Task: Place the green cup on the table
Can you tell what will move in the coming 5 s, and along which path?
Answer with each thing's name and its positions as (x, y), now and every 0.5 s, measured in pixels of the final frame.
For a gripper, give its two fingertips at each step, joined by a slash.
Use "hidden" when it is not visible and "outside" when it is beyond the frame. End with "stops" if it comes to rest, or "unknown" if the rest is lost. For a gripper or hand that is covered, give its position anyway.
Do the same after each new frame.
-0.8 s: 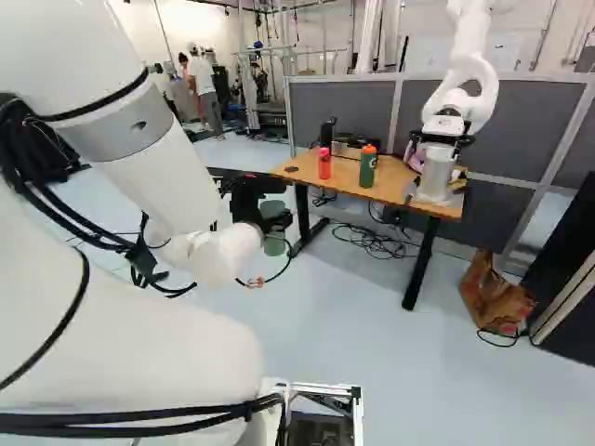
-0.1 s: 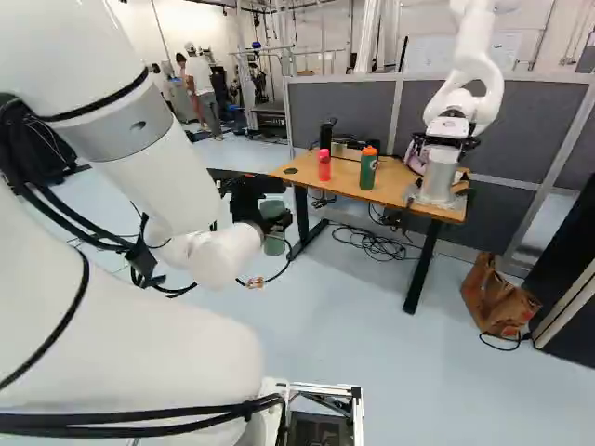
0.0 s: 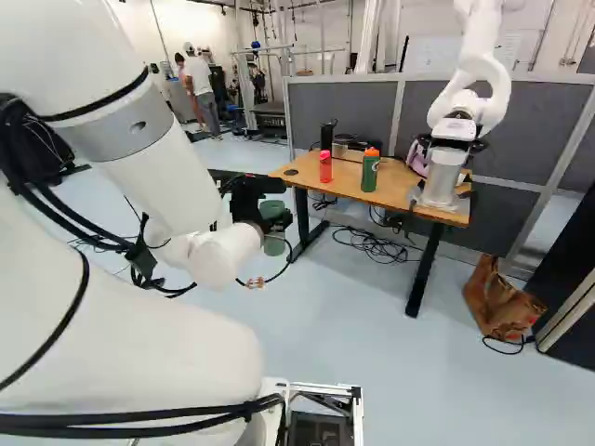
green cup: (273, 228) (273, 228) (273, 228) (273, 228) (275, 219) (282, 209) (288, 199) (298, 192) (309, 187) (320, 181) (326, 185)
black two-finger gripper: (289, 219)/(265, 215) (289, 219)/(265, 215) (289, 219)/(265, 215) (289, 219)/(265, 215) (291, 210)/(267, 205) (297, 200)/(274, 196) (303, 190)/(280, 186) (312, 184)/(290, 181) (322, 180)/(301, 176) (332, 176)/(312, 172) (337, 180)/(318, 176)

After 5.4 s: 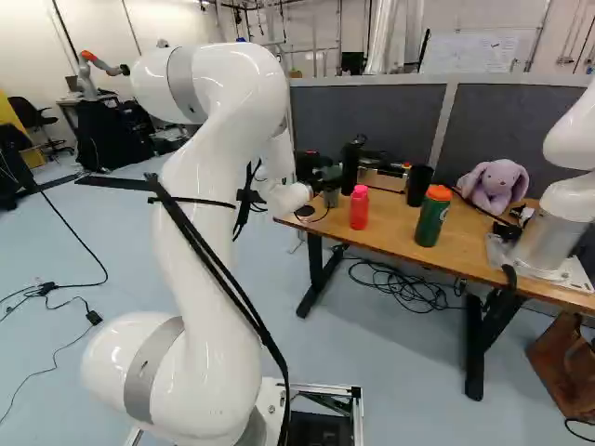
black two-finger gripper: (341, 183)/(322, 179) (346, 184)/(315, 177) (345, 183)/(313, 176) (342, 185)/(308, 177) (335, 190)/(296, 182) (327, 196)/(286, 188) (320, 201)/(277, 193) (318, 203)/(275, 195) (317, 204)/(273, 196) (315, 206)/(270, 197) (312, 210)/(266, 201)

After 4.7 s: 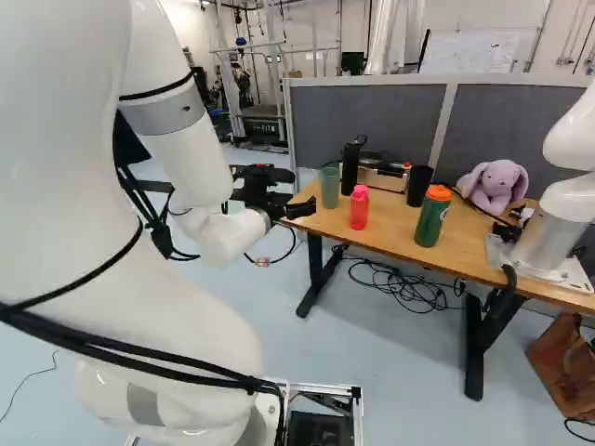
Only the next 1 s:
black two-finger gripper: (314, 206)/(270, 198) (310, 212)/(263, 203) (306, 217)/(256, 208)

